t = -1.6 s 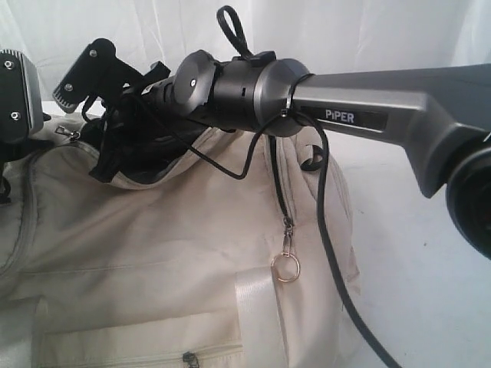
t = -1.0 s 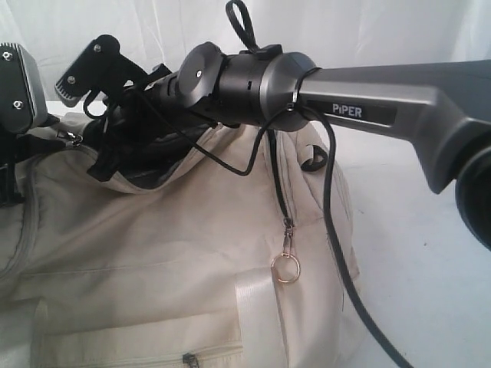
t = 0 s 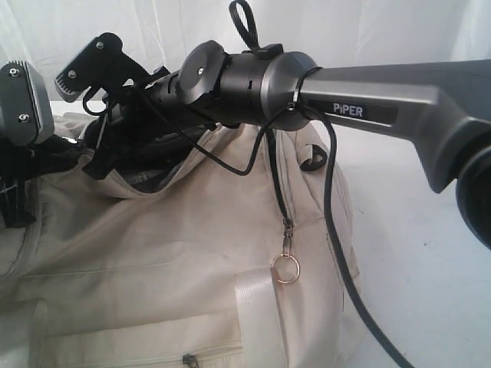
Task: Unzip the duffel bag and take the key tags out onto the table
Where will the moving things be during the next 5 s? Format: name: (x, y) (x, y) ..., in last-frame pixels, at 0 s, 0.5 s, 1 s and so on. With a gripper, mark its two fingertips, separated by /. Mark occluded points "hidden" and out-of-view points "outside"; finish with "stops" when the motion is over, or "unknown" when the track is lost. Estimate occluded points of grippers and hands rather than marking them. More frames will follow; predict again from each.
robot's left gripper: (49, 105)/(60, 127) (37, 85)/(53, 115) (23, 69)/(40, 98) (35, 85)/(51, 112) (57, 103)/(71, 128) (63, 112)/(70, 124) (52, 93)/(54, 97) (29, 96)/(31, 99) outside outside outside
robot's right gripper: (94, 133)/(97, 129) (95, 130)/(98, 126) (95, 129)/(98, 126) (94, 130)/(97, 127) (94, 135)/(97, 131) (94, 134)/(97, 131) (104, 121)/(108, 118) (109, 117)/(112, 113) (111, 112)/(114, 109) (114, 104)/(117, 101) (105, 97)/(113, 89)

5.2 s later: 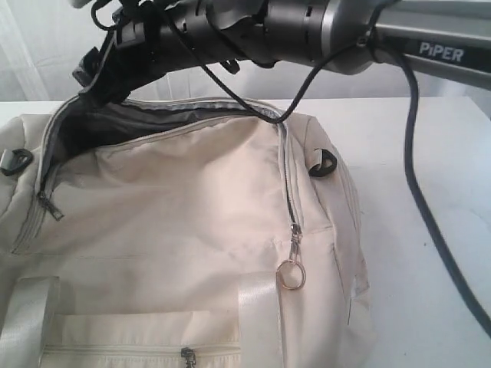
robot's right gripper: (73, 84)/(110, 49) (141, 175)/(149, 137) (102, 162)/(110, 121) (139, 171)/(144, 138) (157, 160)/(157, 159) (140, 130)/(140, 129) (55, 280)/(56, 277) outside outside stops

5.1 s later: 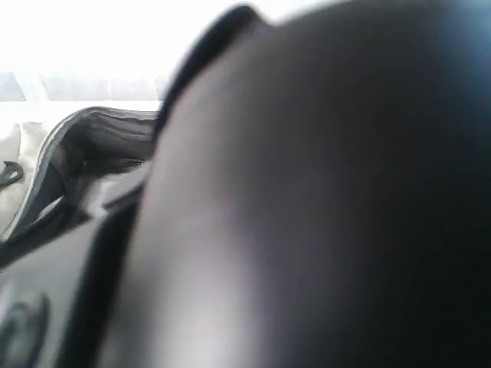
ring of colourful key tags: hidden hidden (158, 229) (144, 224) (184, 173) (283, 135) (360, 207) (406, 262) (404, 269) (424, 276) (433, 278)
robot's right gripper: outside (71, 261)/(133, 220) (94, 264)/(151, 243) (112, 247)/(129, 242) (135, 129)/(155, 123) (348, 6)/outside (462, 160)/(485, 154) (390, 217)/(408, 214) (423, 213)/(441, 209) (414, 216)/(452, 209) (447, 193)/outside

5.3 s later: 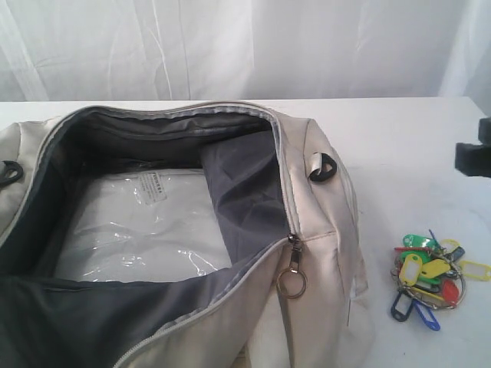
robot's right gripper: (483, 129)/outside outside outside stops

